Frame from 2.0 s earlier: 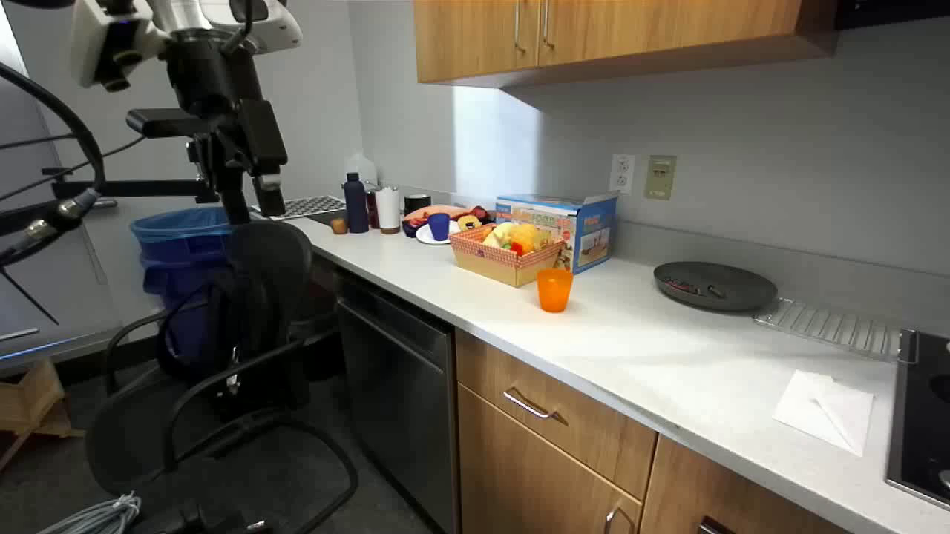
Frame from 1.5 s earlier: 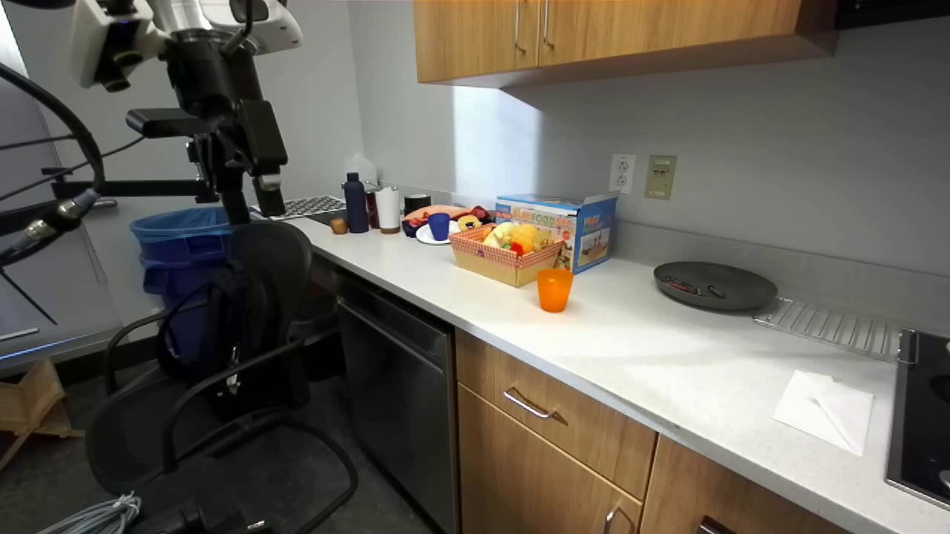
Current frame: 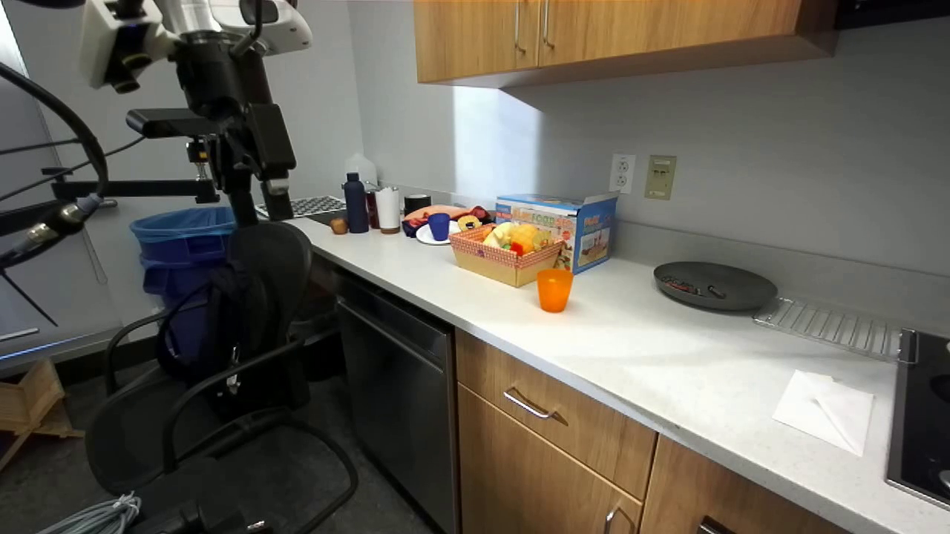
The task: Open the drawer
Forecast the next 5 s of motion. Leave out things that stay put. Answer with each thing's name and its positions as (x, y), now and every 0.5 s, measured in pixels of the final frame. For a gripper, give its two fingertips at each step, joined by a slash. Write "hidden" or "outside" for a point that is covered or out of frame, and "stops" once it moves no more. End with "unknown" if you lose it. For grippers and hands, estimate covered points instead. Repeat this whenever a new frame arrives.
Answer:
gripper: (286, 216)/(254, 223) (361, 234)/(330, 228) (408, 274)/(387, 255) (439, 346)/(431, 316) (452, 374)/(455, 340) (455, 373)/(458, 339) (452, 381)/(463, 346) (441, 377)/(462, 345) (455, 379)/(480, 347) (462, 401)/(489, 368) (463, 405)/(490, 371)

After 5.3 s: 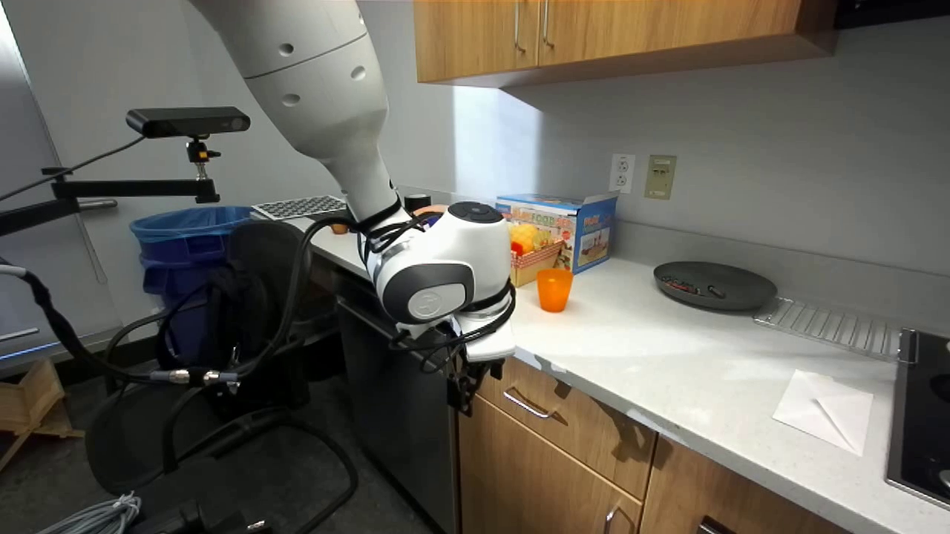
gripper: (468, 412)/(495, 378) (485, 422)/(513, 387) (496, 440)/(523, 406) (499, 441)/(527, 407) (497, 434)/(526, 400) (501, 438)/(531, 404) (507, 449)/(536, 414) (507, 449)/(535, 415) (505, 452)/(534, 419) (482, 468)/(515, 434) (463, 484)/(499, 447)

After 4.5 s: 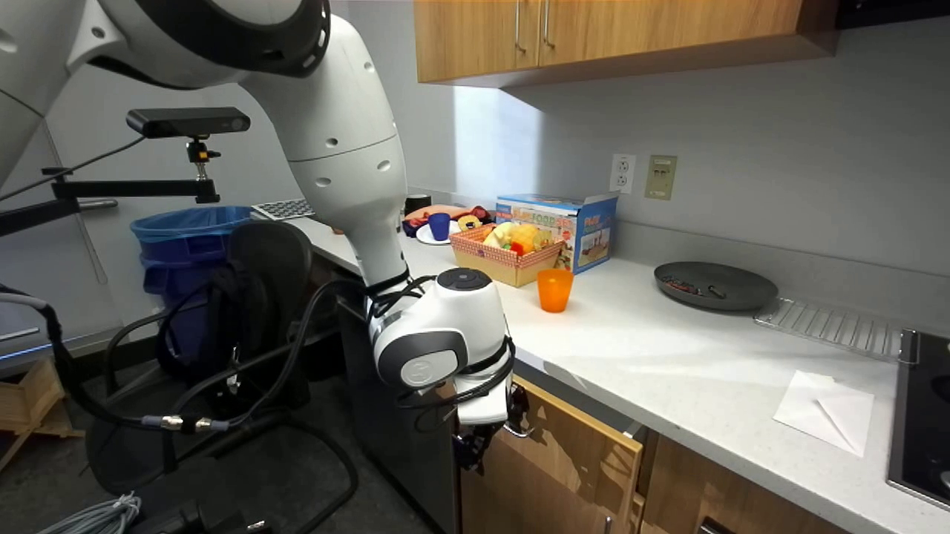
wooden drawer with metal handle: (539, 417) (530, 422) (524, 427) stops
gripper: (481, 469)/(514, 435) (462, 485)/(497, 448) (446, 497)/(484, 458) (433, 508)/(473, 467) (433, 509)/(473, 467) (433, 509)/(473, 467) (433, 509)/(473, 468) (433, 505)/(473, 464) (432, 504)/(472, 463) (448, 455)/(483, 412) (455, 445)/(489, 400)

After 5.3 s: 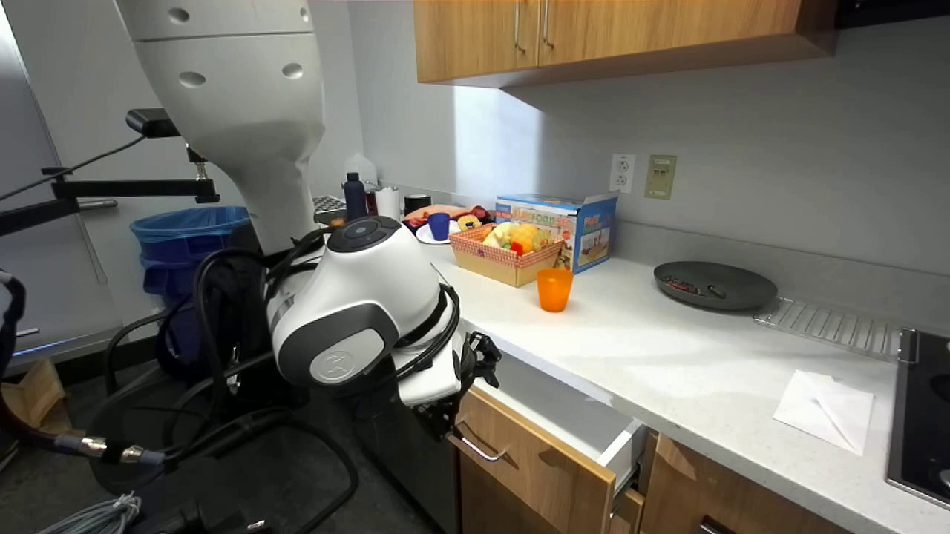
wooden drawer with metal handle: (524, 427) (524, 427) (524, 427) (524, 427) (524, 427) (524, 427) (524, 428) (523, 428) (520, 430) (503, 440) (490, 448)
gripper: (458, 432)/(491, 385) (445, 422)/(475, 376) (430, 408)/(456, 365) (436, 405)/(462, 363) (436, 405)/(462, 364) (456, 408)/(484, 368) (483, 428)/(513, 391) (514, 466)/(549, 429) (515, 496)/(551, 460) outside/(538, 511) outside/(529, 525)

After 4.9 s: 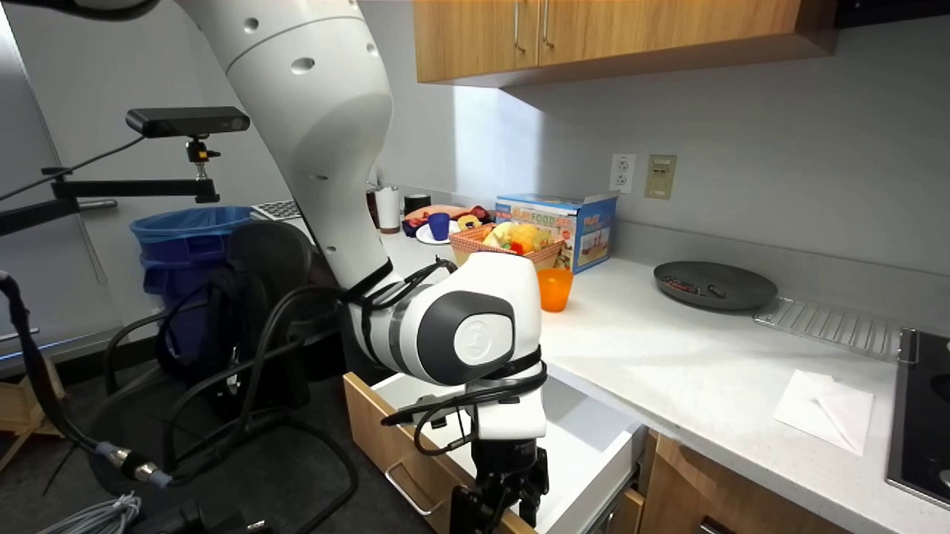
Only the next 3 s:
gripper: outside (502, 525)/(545, 480) (491, 438)/(534, 394) (481, 402)/(527, 355) stops

